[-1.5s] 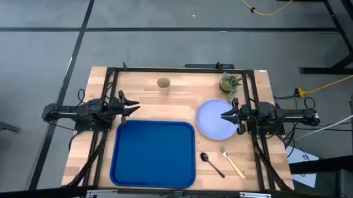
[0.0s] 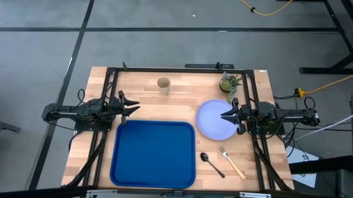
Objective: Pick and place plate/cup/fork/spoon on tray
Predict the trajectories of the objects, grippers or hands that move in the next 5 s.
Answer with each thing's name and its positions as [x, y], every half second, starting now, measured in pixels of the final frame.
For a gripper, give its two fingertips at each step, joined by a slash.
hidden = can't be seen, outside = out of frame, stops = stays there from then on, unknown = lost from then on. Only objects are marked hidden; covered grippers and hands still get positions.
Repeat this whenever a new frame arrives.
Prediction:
robot's left gripper: [139, 103]/[140, 106] [139, 103]/[140, 106] [139, 103]/[140, 106] [139, 103]/[140, 106] [139, 103]/[140, 106] [138, 100]/[138, 104] [132, 92]/[133, 95] [125, 82]/[126, 84] [123, 77]/[124, 80] [156, 70]/[158, 73] [157, 63]/[159, 66]
robot's right gripper: [221, 117]/[221, 115] [221, 117]/[221, 115] [221, 117]/[221, 115] [221, 117]/[221, 115] [222, 117]/[221, 115] [223, 115]/[223, 113] [226, 113]/[225, 111] [226, 113]/[225, 111] [227, 112]/[226, 110] [224, 115]/[223, 113] [222, 116]/[222, 115]

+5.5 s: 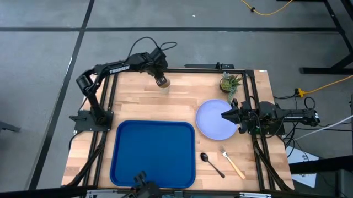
beige cup: [164, 86] [164, 86] [164, 86] [164, 86] [164, 88] [169, 103] [171, 130] [155, 131] [140, 131] [133, 132] [131, 132]
robot's left gripper: [161, 73]/[163, 76] [162, 75]/[164, 77] [160, 76]/[162, 79] [159, 80]/[161, 82] [161, 81]/[161, 81] [169, 96]/[169, 96] [176, 125]/[176, 125] [155, 124]/[155, 124] [142, 126]/[142, 126] [133, 126]/[133, 126] [131, 125]/[132, 126]

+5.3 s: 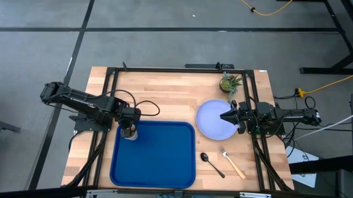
robot's left gripper: [131, 125]/[131, 126] [131, 124]/[131, 125] [128, 124]/[128, 125] [128, 122]/[128, 124] [142, 106]/[142, 108] [146, 103]/[147, 104] stops
robot's right gripper: [221, 118]/[220, 116] [221, 118]/[220, 116] [221, 118]/[220, 116] [221, 118]/[220, 116] [221, 118]/[220, 116] [221, 118]/[220, 116] [219, 127]/[219, 126] [219, 134]/[218, 131] [210, 131]/[209, 128] [202, 127]/[202, 125] [203, 130]/[204, 127]

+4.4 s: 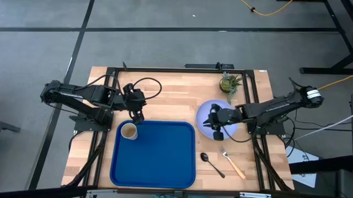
lavender plate: [217, 119] [217, 119] [217, 119] [217, 119] [211, 116] [195, 114] [172, 137] [159, 152] stops
robot's right gripper: [203, 126]/[203, 124] [202, 128]/[203, 126] [206, 138]/[207, 133] [208, 139]/[209, 135] [205, 135]/[205, 135] [193, 135]/[193, 135] [188, 157]/[187, 157] [181, 163]/[180, 163] [178, 161]/[177, 160] [174, 161]/[173, 160] [174, 161]/[172, 159]

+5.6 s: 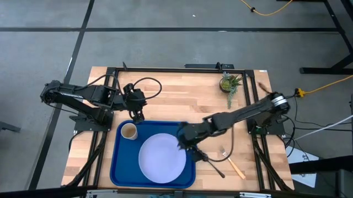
robot's left gripper: [147, 102]/[147, 103] [147, 102]/[147, 103] [148, 102]/[148, 103] [143, 114]/[143, 116] [134, 112]/[134, 114] [139, 111]/[139, 112] stops
robot's right gripper: [180, 150]/[179, 147] [207, 128]/[207, 126] [210, 130]/[211, 128] [204, 131]/[205, 129] [203, 132]/[203, 130] [203, 132]/[203, 130] [202, 131]/[203, 129] [201, 131]/[202, 129] [198, 132]/[198, 130] [191, 146]/[191, 144] [189, 153]/[189, 151]

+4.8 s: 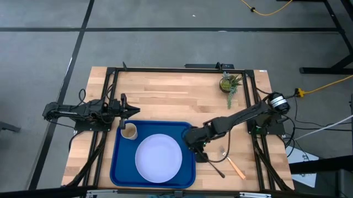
robot's right gripper: [190, 152]/[189, 150] [188, 155]/[188, 153] [186, 154]/[185, 152] [180, 154]/[179, 152] [189, 144]/[188, 142] [210, 137]/[210, 135] [224, 146]/[225, 145] [230, 162]/[234, 160] [230, 165]/[235, 161] [229, 165]/[233, 161] [228, 164]/[230, 162]

